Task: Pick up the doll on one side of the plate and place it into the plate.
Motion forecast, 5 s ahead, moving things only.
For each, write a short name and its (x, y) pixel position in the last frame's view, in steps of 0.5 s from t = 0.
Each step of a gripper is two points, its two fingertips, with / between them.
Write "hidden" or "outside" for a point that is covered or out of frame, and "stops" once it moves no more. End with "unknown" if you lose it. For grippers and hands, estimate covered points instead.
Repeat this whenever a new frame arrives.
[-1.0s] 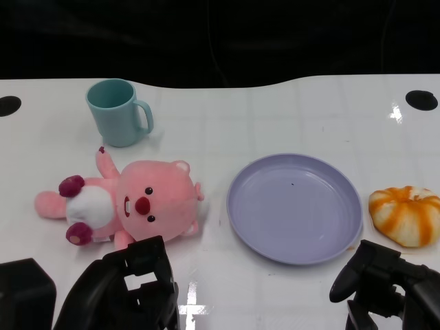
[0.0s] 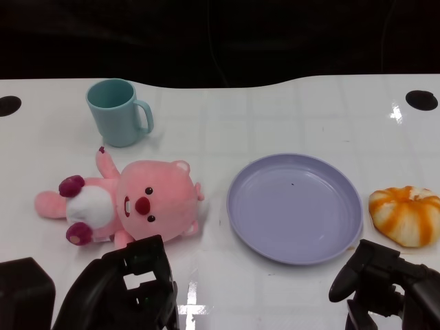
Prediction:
pink plush doll: (126, 202) (126, 202) (126, 202) (126, 202) (126, 202) (126, 202) (126, 201) (125, 195) (126, 197) (130, 195) (153, 173)
left gripper: (176, 329)/(173, 290) (171, 303)/(171, 249) (166, 278)/(170, 207) (141, 254)/(148, 168) (109, 237)/(120, 146) (98, 223)/(112, 145) (103, 221)/(120, 162) (107, 219)/(115, 173) (108, 220)/(117, 178) (114, 220)/(117, 174) (137, 198)/(141, 145)

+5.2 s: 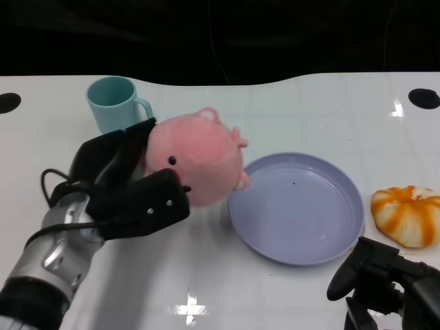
pink plush doll: (162, 165) (234, 153) (281, 162) (293, 184) (294, 201) stops
left gripper: (146, 190)/(151, 134) (217, 176)/(223, 121) (258, 183)/(269, 125) (271, 192)/(292, 129) (273, 197)/(302, 127) (269, 200)/(291, 125) (251, 228)/(261, 160) (204, 285)/(211, 232) (183, 324)/(181, 275) (182, 328)/(172, 283) (180, 326)/(170, 283)

